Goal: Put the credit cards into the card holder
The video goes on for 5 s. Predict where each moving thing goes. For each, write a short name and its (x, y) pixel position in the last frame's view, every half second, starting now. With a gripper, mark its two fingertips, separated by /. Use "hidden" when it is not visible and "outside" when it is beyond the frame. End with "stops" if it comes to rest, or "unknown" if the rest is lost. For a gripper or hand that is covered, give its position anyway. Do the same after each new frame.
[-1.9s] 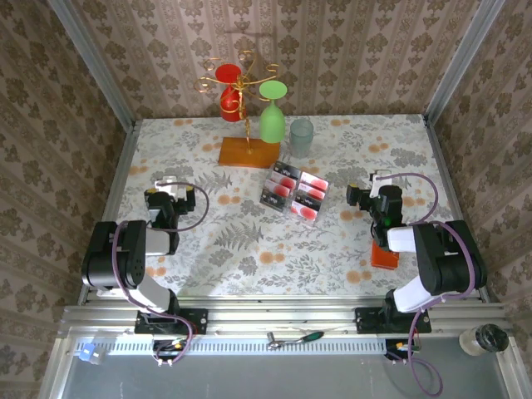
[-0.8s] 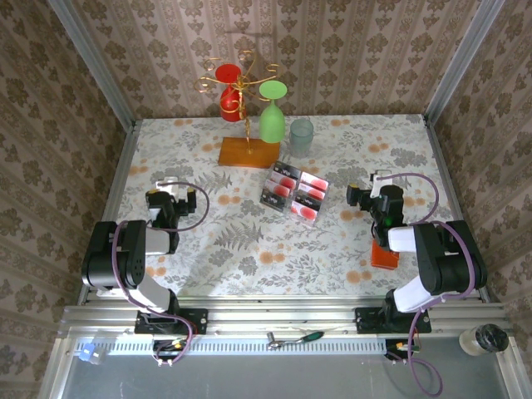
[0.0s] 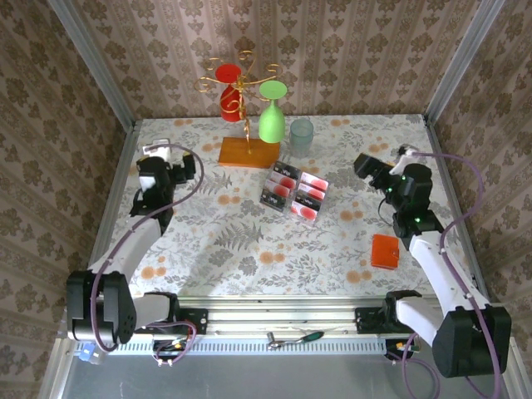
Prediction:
clear display stand with credit cards: (294, 193) (294, 193) (294, 192) (296, 188) (304, 185) stops
orange card holder wallet: (385, 251) (385, 251) (385, 251) (385, 251) (385, 251) (385, 251) (385, 251) (385, 251) (380, 249) (377, 248) (373, 245)
robot's left gripper: (153, 158)/(185, 155) (203, 190)/(231, 190) (215, 189)/(243, 190) (224, 191)/(251, 194) (236, 186)/(262, 190) (227, 185)/(254, 187) (235, 195)/(263, 195) (256, 197)/(283, 198) (258, 197)/(285, 198) (264, 201)/(291, 202) (266, 201)/(293, 202)
robot's right gripper: (360, 154)/(383, 163) (316, 222)/(335, 222) (316, 225)/(336, 226) (326, 217)/(346, 219) (340, 204)/(359, 209) (349, 195)/(377, 206) (386, 215)/(406, 232) (388, 240)/(405, 260) (376, 236)/(388, 251) (384, 237)/(399, 255) (378, 240)/(390, 255)

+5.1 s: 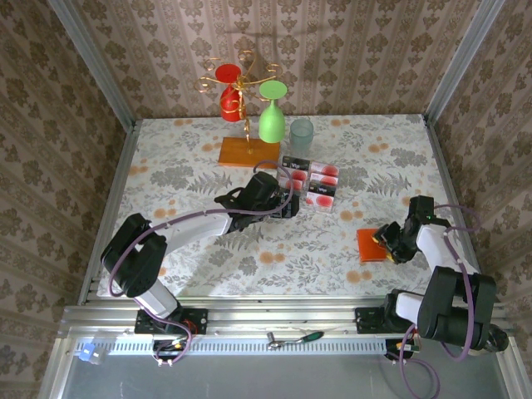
orange card holder wallet: (372, 244) (368, 244) (365, 243) (362, 242) (335, 230) (306, 217) (279, 204) (269, 197) (270, 198) (269, 204) (270, 207)
robot's left gripper: (266, 201)/(293, 202) (267, 201)/(295, 203) (269, 202)/(297, 205) (271, 201)/(300, 204) (246, 195)/(273, 190) (251, 195)/(271, 187) (262, 190)/(276, 179) (259, 186)/(266, 179) (262, 182)/(263, 181) (261, 191)/(262, 190) (265, 195)/(266, 195)
robot's right gripper: (376, 240)/(387, 253) (373, 248)/(379, 256) (369, 248)/(375, 258) (370, 253)/(370, 254) (349, 230)/(349, 230) (302, 209)/(303, 209) (278, 198)/(278, 198) (282, 201)/(283, 201) (284, 200)/(285, 202) (299, 198)/(310, 200) (274, 204)/(287, 203)

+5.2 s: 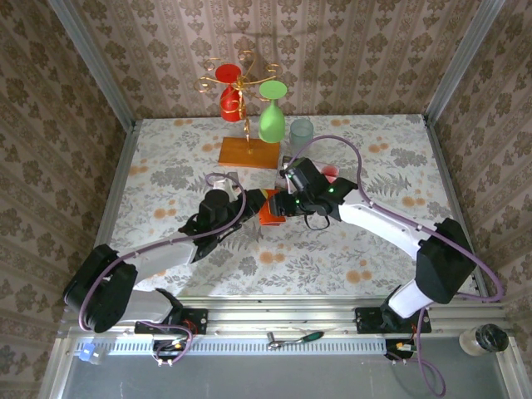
orange card holder wallet: (271, 207) (272, 204) (272, 201) (273, 197) (274, 194) (274, 191) (274, 186) (274, 177) (274, 173) (278, 183) (283, 206)
robot's left gripper: (265, 194)/(266, 193) (267, 198)/(268, 197) (265, 190)/(266, 189) (264, 183)/(265, 182) (265, 183)/(266, 182) (264, 178)/(264, 177) (263, 175)/(263, 174) (265, 164)/(265, 163) (263, 161)/(263, 160) (264, 168)/(264, 163) (254, 195)/(258, 187)
robot's right gripper: (274, 206)/(286, 205) (284, 212)/(285, 212) (306, 211)/(318, 213) (282, 193)/(293, 198) (283, 192)/(288, 196) (289, 191)/(292, 195) (285, 185)/(288, 189) (283, 178)/(285, 184) (284, 172)/(284, 173) (288, 177)/(288, 177) (293, 202)/(293, 203)

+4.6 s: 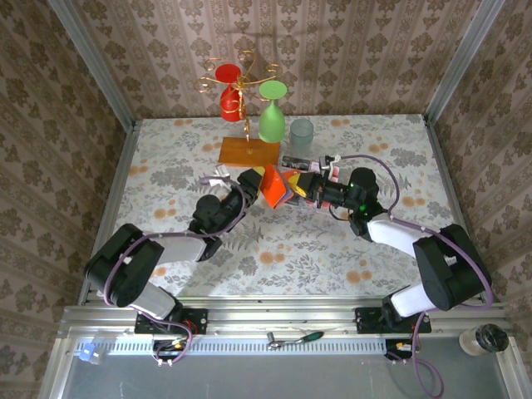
orange card holder wallet: (279, 185) (283, 212) (287, 232) (289, 231) (289, 233) (288, 236) (287, 239) (285, 241) stops
robot's left gripper: (262, 175)/(263, 169) (256, 199)/(260, 190) (265, 214)/(270, 206) (269, 213)/(281, 207) (268, 220)/(288, 219) (256, 232)/(275, 233) (255, 234)/(267, 236) (258, 231)/(267, 234) (258, 229)/(267, 231) (257, 225)/(266, 228) (257, 224)/(266, 227)
robot's right gripper: (289, 180)/(289, 180) (294, 210)/(294, 210) (297, 226)/(298, 226) (298, 224)/(298, 224) (298, 223)/(298, 224) (299, 227)/(299, 228) (303, 231)/(303, 232) (307, 236)/(307, 236) (316, 227)/(322, 234) (300, 229)/(301, 229) (293, 237)/(294, 237)

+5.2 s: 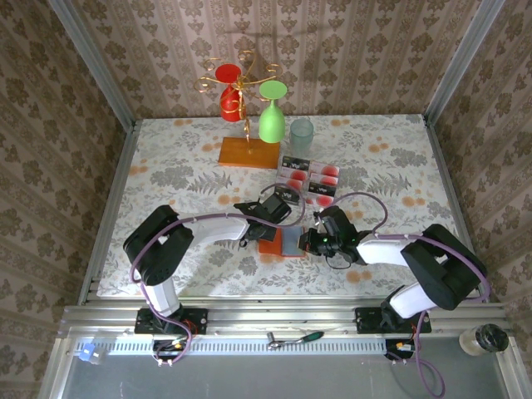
robot's left gripper: (256, 223)/(266, 226) (257, 223)/(266, 226) (253, 213)/(264, 215) (263, 217)/(276, 216) (267, 227)/(279, 223) (267, 227)/(278, 224) (268, 227)/(280, 225) (281, 225)/(294, 224) (274, 232)/(287, 232) (269, 232)/(281, 234) (268, 232)/(281, 235)
robot's right gripper: (299, 243)/(299, 244) (291, 237)/(291, 238) (277, 244)/(277, 244) (274, 242)/(274, 242) (275, 243)/(281, 244) (287, 223)/(312, 224) (295, 228)/(297, 228) (294, 232)/(294, 232) (307, 235)/(307, 235) (306, 233)/(306, 233) (295, 228)/(296, 228)

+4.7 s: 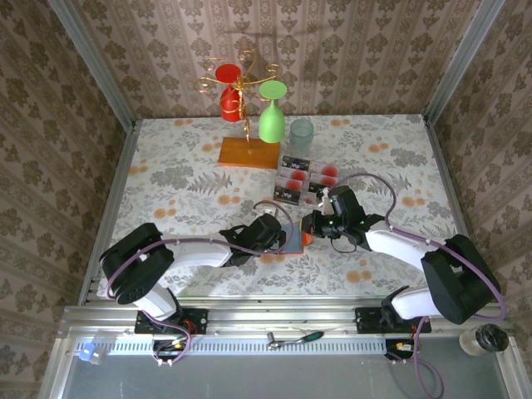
robot's left gripper: (268, 233)/(281, 235) (267, 232)/(282, 235) (265, 233)/(283, 237) (268, 235)/(279, 238) (269, 236)/(278, 238) (268, 236)/(279, 238) (252, 229)/(271, 232) (228, 225)/(250, 224) (223, 228)/(250, 227) (231, 222)/(259, 221) (235, 224)/(263, 225)
robot's right gripper: (300, 226)/(301, 226) (295, 231)/(296, 231) (293, 233)/(293, 234) (287, 232)/(293, 233) (286, 224)/(296, 227) (285, 230)/(292, 232) (270, 226)/(281, 228) (258, 230)/(269, 233) (258, 229)/(268, 232) (273, 229)/(274, 230) (275, 235)/(275, 235)

